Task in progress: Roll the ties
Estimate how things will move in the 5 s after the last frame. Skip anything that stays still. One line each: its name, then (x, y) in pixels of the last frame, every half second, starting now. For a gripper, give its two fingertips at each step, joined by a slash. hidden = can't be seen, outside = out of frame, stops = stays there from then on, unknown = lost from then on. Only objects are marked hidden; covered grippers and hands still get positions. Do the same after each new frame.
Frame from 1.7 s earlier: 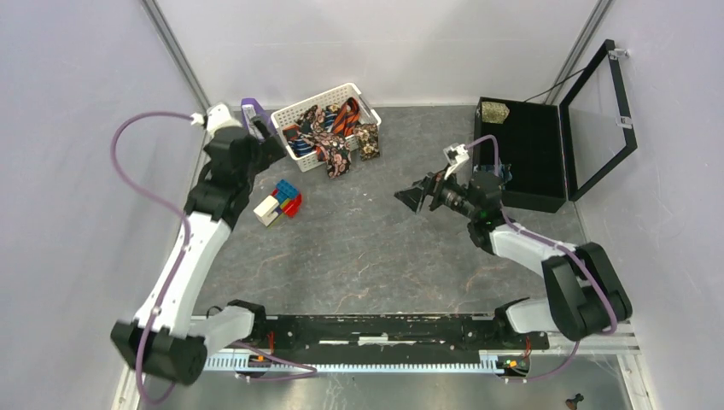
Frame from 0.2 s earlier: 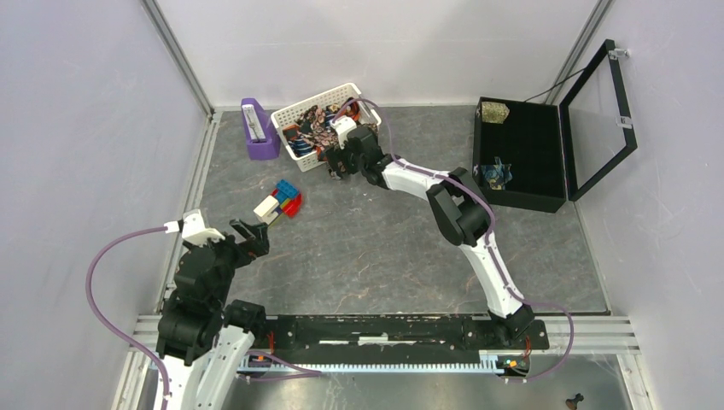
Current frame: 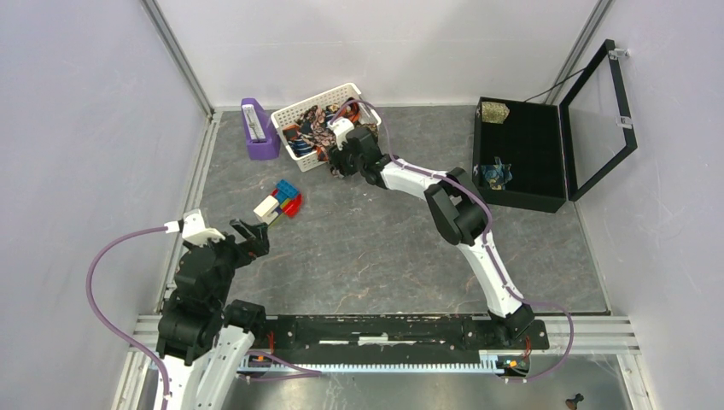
black floral tie: (328, 139) (329, 132) (329, 125) (331, 102) (331, 100) (306, 163) (353, 235) (375, 255) (377, 255) (380, 255) (389, 258)
robot's left gripper: (234, 234)/(264, 223) (235, 234)/(264, 223) (235, 234)/(264, 223) (235, 234)/(264, 223) (235, 233)/(265, 222) (234, 233)/(264, 223) (234, 233)/(264, 223) (236, 233)/(266, 222) (263, 230)/(289, 220) (321, 263)/(330, 261) (340, 267)/(346, 266)
robot's right gripper: (335, 165)/(348, 157) (344, 162)/(345, 161) (340, 122)/(341, 122) (330, 83)/(330, 82) (346, 54)/(347, 54) (303, 129)/(303, 129) (391, 231)/(391, 231) (413, 241)/(436, 229) (417, 240)/(442, 228) (402, 215)/(411, 210) (422, 247)/(427, 243)

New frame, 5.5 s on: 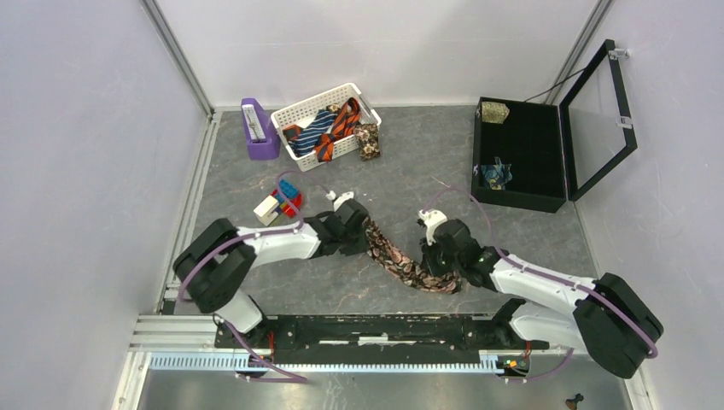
black floral tie: (399, 263) (390, 259) (388, 253) (391, 250) (394, 250) (397, 251) (402, 256) stops
robot's left gripper: (364, 249)/(369, 247) (386, 226)/(390, 226) (377, 216)/(389, 218) (361, 245)/(373, 248) (398, 300)/(409, 301) (396, 301)/(406, 300) (377, 271)/(387, 272) (371, 248)/(382, 251) (342, 276)/(352, 280) (335, 257)/(343, 258) (320, 229)/(350, 231)
robot's right gripper: (421, 266)/(424, 264) (388, 273)/(397, 269) (397, 253)/(407, 247) (400, 199)/(407, 196) (379, 217)/(384, 214) (401, 219)/(404, 218) (427, 231)/(428, 231) (439, 246)/(440, 246) (445, 238)/(446, 238) (446, 241)/(447, 241) (441, 209)/(465, 208)

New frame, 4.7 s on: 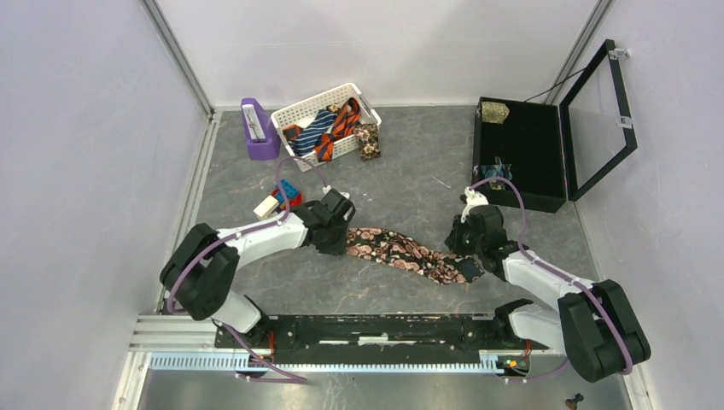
black floral tie: (406, 255) (406, 255) (406, 255) (406, 255) (405, 253) (405, 253) (405, 251) (406, 250) (407, 251) (397, 251) (382, 249)
robot's left gripper: (338, 253)/(344, 253) (311, 222)/(342, 220) (408, 261)/(432, 269) (440, 277)/(464, 288) (438, 272)/(457, 278) (432, 273)/(454, 280) (433, 270)/(448, 273) (444, 271)/(445, 271) (439, 262)/(439, 262) (349, 238)/(349, 238) (282, 253)/(282, 253)
robot's right gripper: (446, 241)/(448, 241) (449, 191)/(480, 191) (495, 191)/(530, 201) (542, 174)/(579, 195) (532, 181)/(569, 199) (522, 183)/(559, 199) (519, 184)/(556, 198) (515, 185)/(552, 199) (500, 192)/(537, 202) (453, 245)/(481, 247) (431, 270)/(450, 268)

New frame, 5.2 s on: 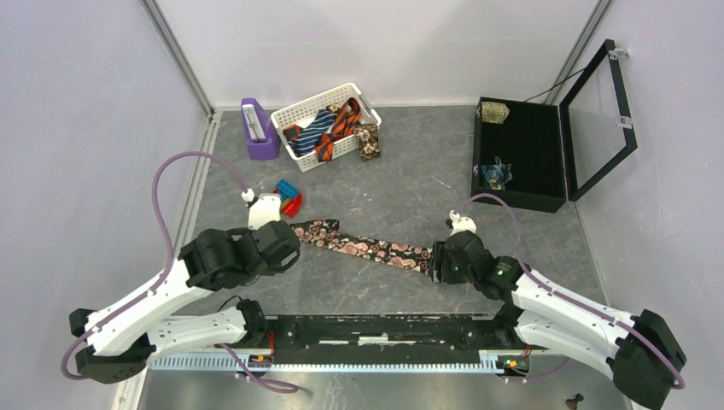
black floral tie: (377, 248) (369, 248) (368, 248) (368, 249) (368, 249) (368, 249) (370, 249) (382, 248) (394, 247) (404, 247) (407, 246)
robot's left gripper: (274, 256)/(274, 256) (263, 257)/(263, 257) (262, 258)/(262, 258) (255, 253)/(255, 253) (252, 252)/(252, 252) (253, 251)/(253, 251) (251, 252)/(251, 252) (251, 253)/(251, 253) (287, 269)/(287, 269) (307, 270)/(307, 270) (295, 256)/(295, 256)
robot's right gripper: (429, 271)/(446, 270) (435, 274)/(444, 274) (441, 270)/(441, 270) (454, 260)/(454, 260) (467, 265)/(467, 265) (461, 258)/(492, 261) (456, 266)/(474, 267) (463, 259)/(463, 259) (503, 230)/(503, 230) (506, 230)/(508, 231) (492, 220)/(517, 223)

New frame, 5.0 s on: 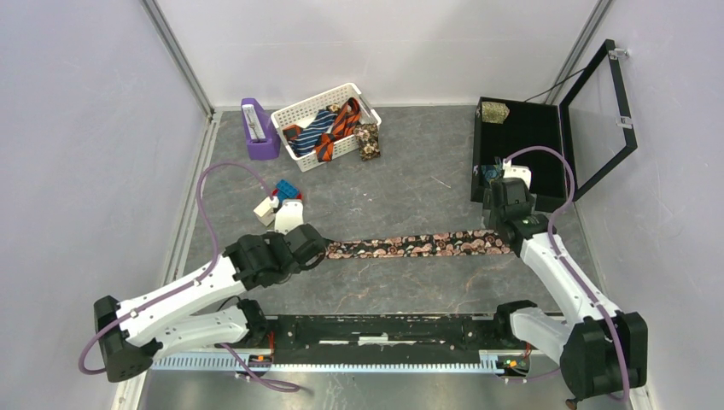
robot's left gripper: (295, 255)/(295, 255) (264, 251)/(298, 246) (274, 258)/(299, 251) (279, 245)/(305, 241) (277, 241)/(304, 241) (279, 239)/(306, 240) (268, 242)/(293, 237) (274, 250)/(287, 242) (279, 238)/(292, 229) (282, 241)/(292, 233) (284, 243)/(293, 236)
robot's right gripper: (492, 219)/(517, 222) (454, 212)/(477, 211) (397, 231)/(410, 225) (437, 226)/(463, 224) (449, 245)/(477, 245) (460, 235)/(486, 241) (479, 242)/(505, 250) (423, 225)/(446, 220) (380, 230)/(400, 221) (377, 236)/(396, 226) (380, 241)/(399, 231)

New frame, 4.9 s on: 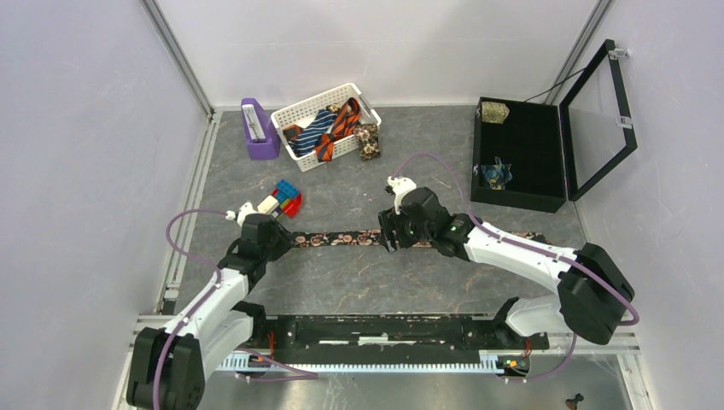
robot's right gripper: (380, 240)/(399, 231) (380, 242)/(397, 232) (382, 244)/(399, 234) (367, 245)/(378, 238) (318, 240)/(318, 240) (296, 240)/(296, 240) (294, 239)/(294, 239) (299, 236)/(299, 236) (297, 235)/(297, 235) (299, 237)/(299, 237) (305, 234)/(305, 234)

